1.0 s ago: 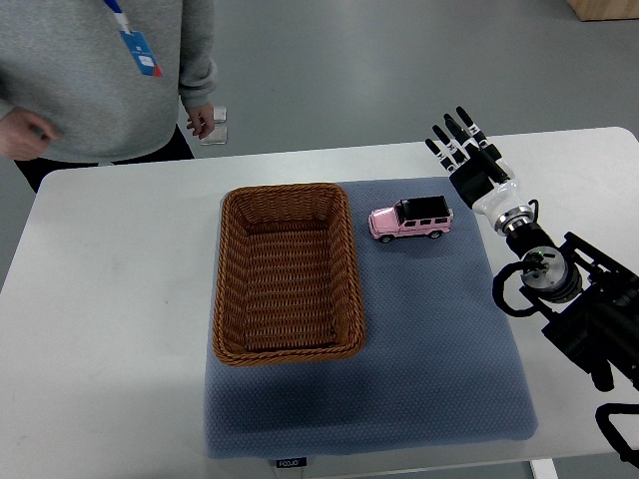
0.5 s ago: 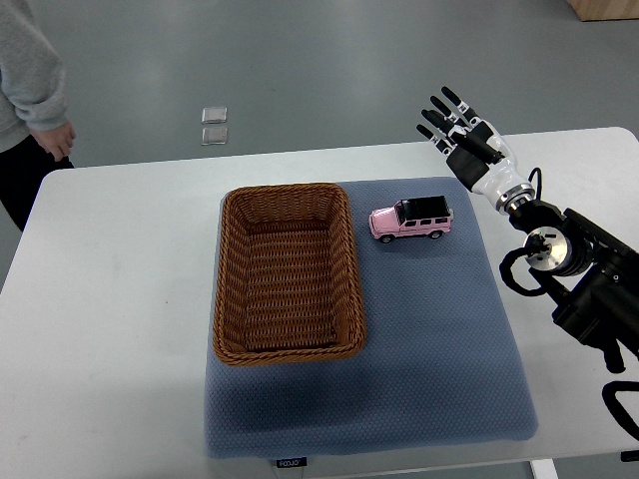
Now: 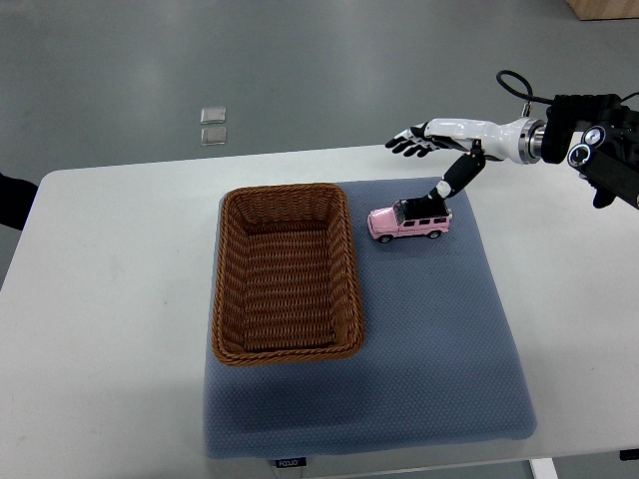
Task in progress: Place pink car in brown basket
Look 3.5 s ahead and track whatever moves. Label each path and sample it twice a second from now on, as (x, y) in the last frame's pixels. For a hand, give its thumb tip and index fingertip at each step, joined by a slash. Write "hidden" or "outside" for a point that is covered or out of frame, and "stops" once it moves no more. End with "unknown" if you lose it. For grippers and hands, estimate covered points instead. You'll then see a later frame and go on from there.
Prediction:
pink toy car: (410, 220) (410, 220) (410, 220) (407, 189) (371, 181) (281, 208) (279, 242) (278, 269)
black and white robot hand: (432, 196)/(387, 146) (426, 232)/(384, 182) (430, 239)/(395, 195) (431, 205)/(398, 164) (397, 194)/(364, 155) (307, 221)/(274, 180) (308, 245)/(268, 200) (310, 264)/(263, 216)

